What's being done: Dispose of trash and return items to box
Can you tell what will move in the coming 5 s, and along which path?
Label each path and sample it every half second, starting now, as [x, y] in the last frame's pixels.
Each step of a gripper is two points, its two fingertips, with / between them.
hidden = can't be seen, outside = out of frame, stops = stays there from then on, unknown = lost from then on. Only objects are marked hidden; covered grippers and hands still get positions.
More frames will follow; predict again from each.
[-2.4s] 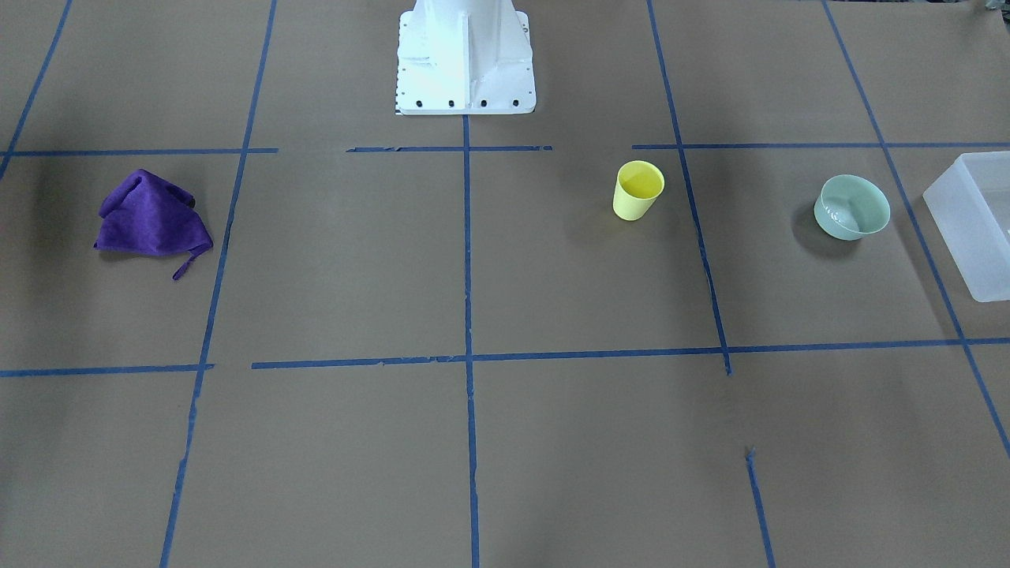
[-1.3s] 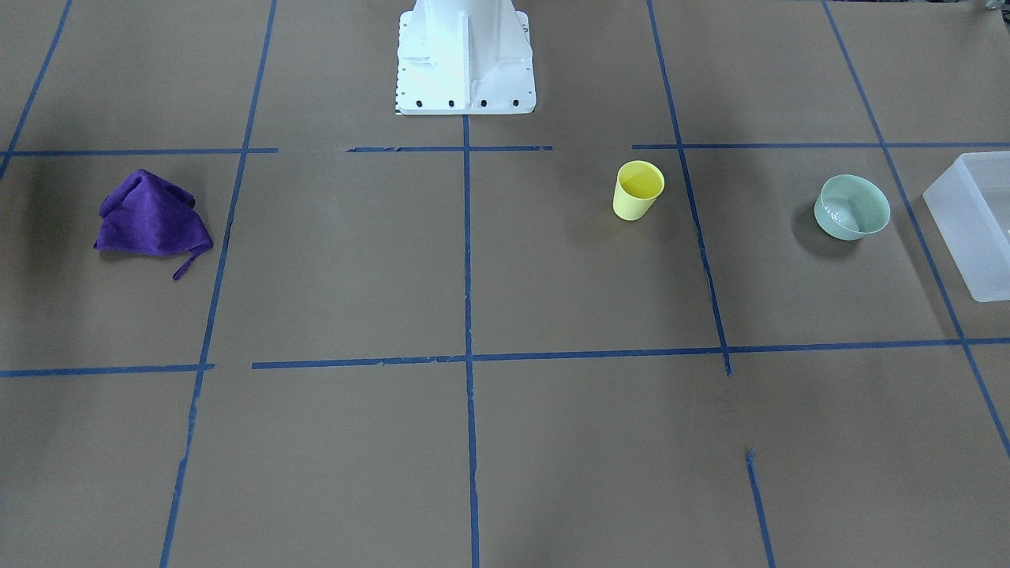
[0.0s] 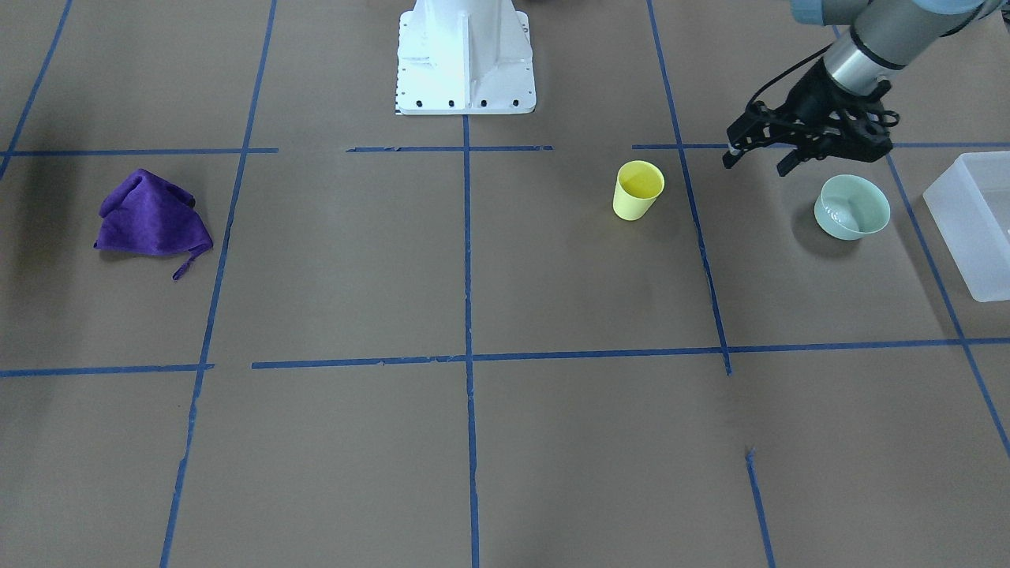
yellow cup: [638, 189] [638, 189] [642, 188] [687, 172] [732, 157] [770, 144] hidden hidden hidden [1001, 213] [1001, 213]
robot's left gripper: [779, 174]/[729, 166] [697, 168]/[651, 171] [680, 188]/[634, 194] [662, 191]/[633, 195] [657, 165]/[655, 165] [820, 148]/[818, 148] outside outside outside outside outside
robot's right gripper: outside outside outside outside outside outside outside outside outside outside [2, 266]/outside

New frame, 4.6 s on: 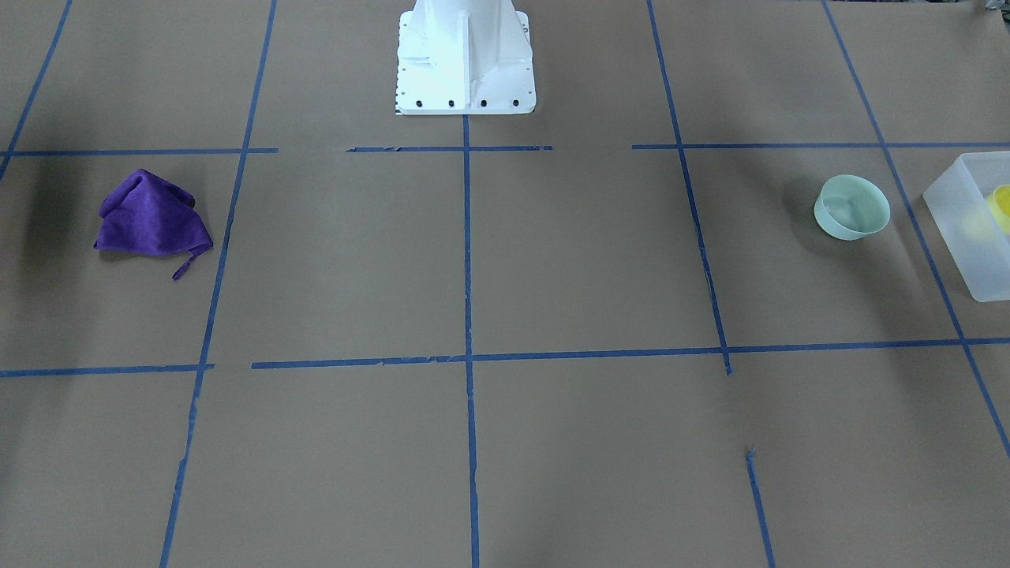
robot's left gripper: outside outside outside outside outside/[1002, 164] outside/[993, 165] outside/[985, 160] outside/[972, 157] [924, 191]/[878, 171] [882, 198]/[834, 190] [840, 202]/[794, 200]
robot's right gripper: outside [12, 264]/outside [134, 217]/[78, 225] [188, 182]/[130, 194] [184, 178]/[129, 191] [147, 189]/[142, 190] outside outside outside outside outside

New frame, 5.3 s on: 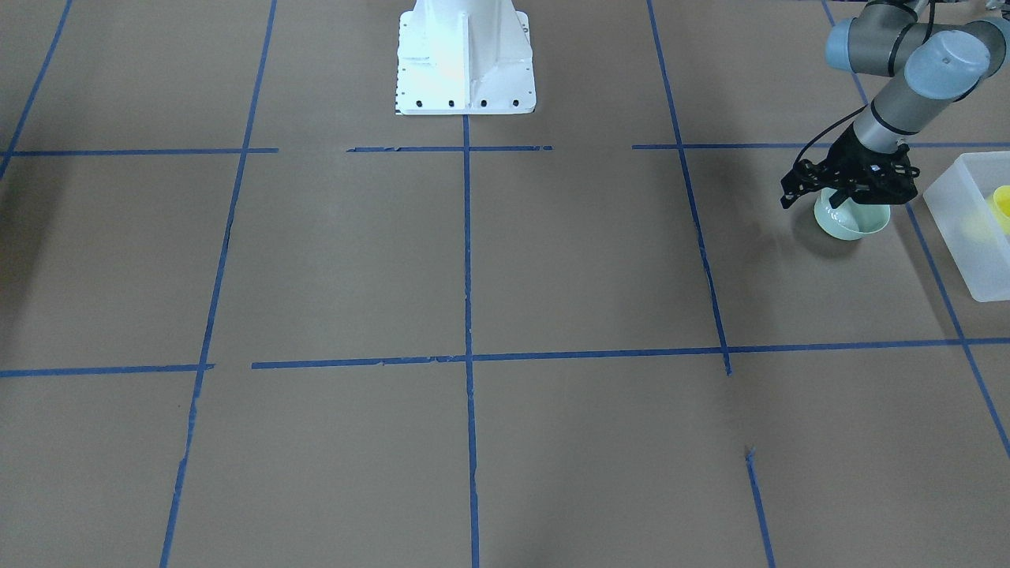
pale green bowl: [852, 207] [845, 205] [892, 202] [943, 198] [983, 196] hidden hidden hidden hidden hidden hidden
robot's left gripper: [825, 207]/[782, 208] [811, 213]/[789, 214] [786, 207]/[784, 207] [829, 191]/[828, 191] [974, 196]/[972, 196] outside outside outside outside outside outside/[986, 135]

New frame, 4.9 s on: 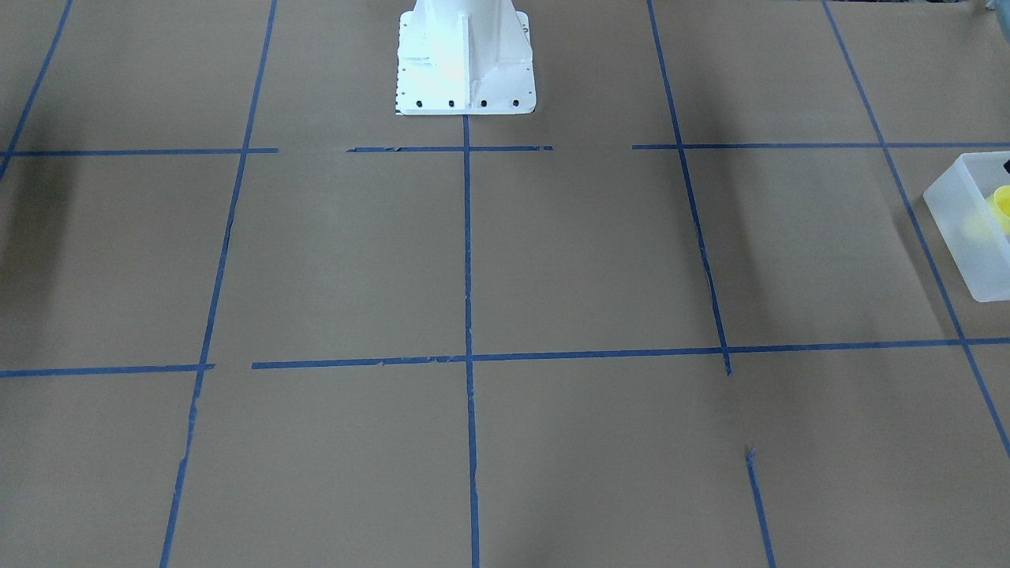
robot's left gripper: outside/[998, 158] outside/[973, 110] outside/[971, 151] outside/[998, 187] outside/[979, 162] outside/[969, 147] outside/[1000, 156] outside/[996, 163] outside/[998, 160] outside/[1008, 147] outside

